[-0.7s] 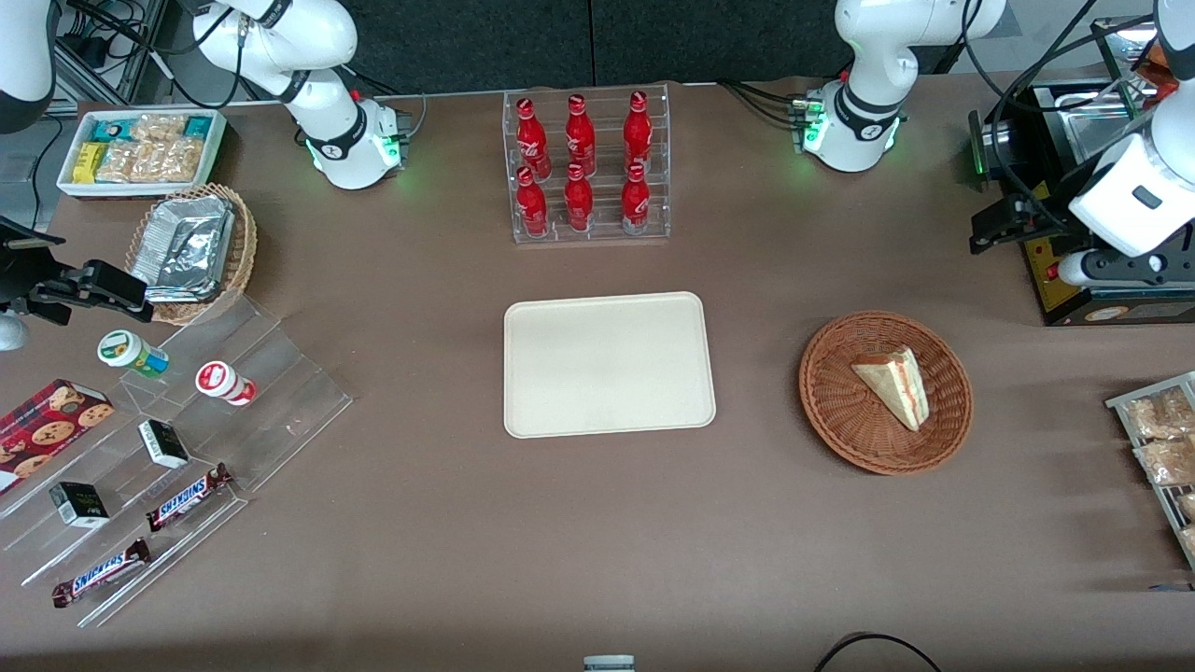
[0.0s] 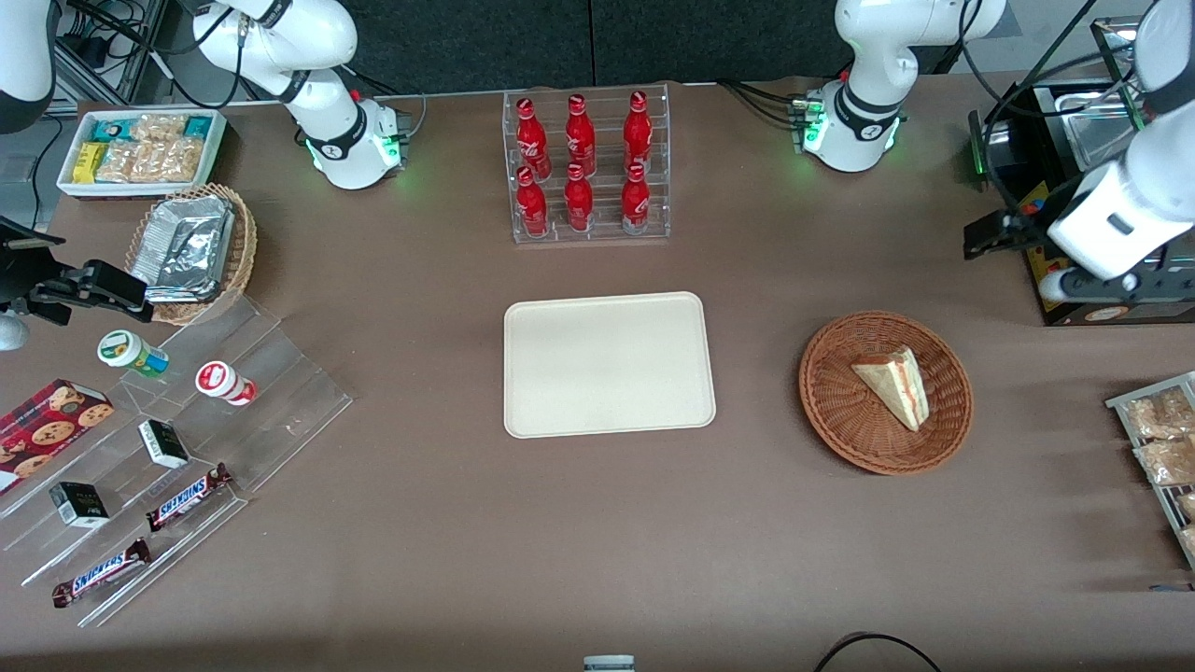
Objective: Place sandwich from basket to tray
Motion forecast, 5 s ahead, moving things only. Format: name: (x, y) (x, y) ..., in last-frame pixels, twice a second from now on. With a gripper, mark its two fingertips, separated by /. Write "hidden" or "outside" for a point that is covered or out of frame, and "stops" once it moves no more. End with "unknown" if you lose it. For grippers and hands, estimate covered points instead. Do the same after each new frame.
triangular sandwich: (896, 385) (896, 385) (896, 385) (896, 385) (896, 385) (896, 385) (881, 384) (829, 382) (740, 378) (653, 370) (617, 363)
gripper: (967, 254)/(1040, 254) (928, 313)/(990, 303) (909, 353)/(956, 324) (892, 366)/(931, 336) (880, 385)/(917, 356) (879, 383)/(905, 359) (890, 368)/(901, 358) (847, 356)/(856, 351) (729, 343)/(739, 340) (635, 338)/(645, 336) (608, 331)/(618, 330)

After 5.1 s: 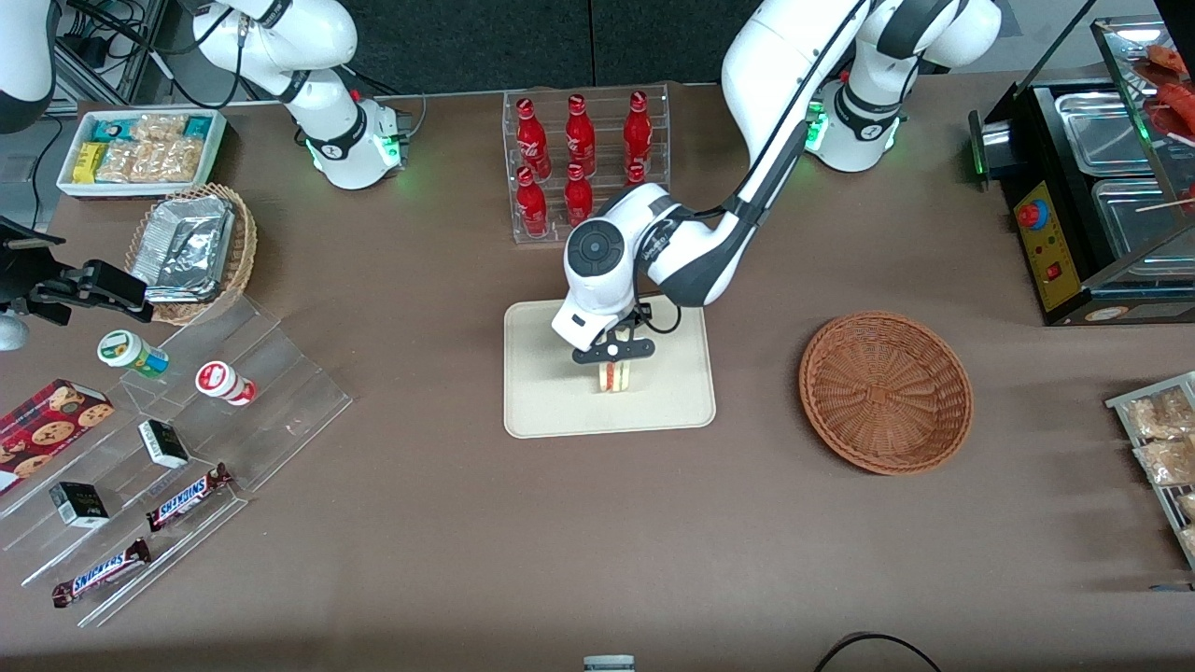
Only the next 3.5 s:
gripper: (609, 332)/(619, 331) (615, 338)/(624, 336) (607, 344)/(631, 341) (594, 344)/(642, 338) (652, 364)/(705, 349) (759, 401)/(814, 381) (867, 382)/(927, 366) (921, 314)/(988, 306)

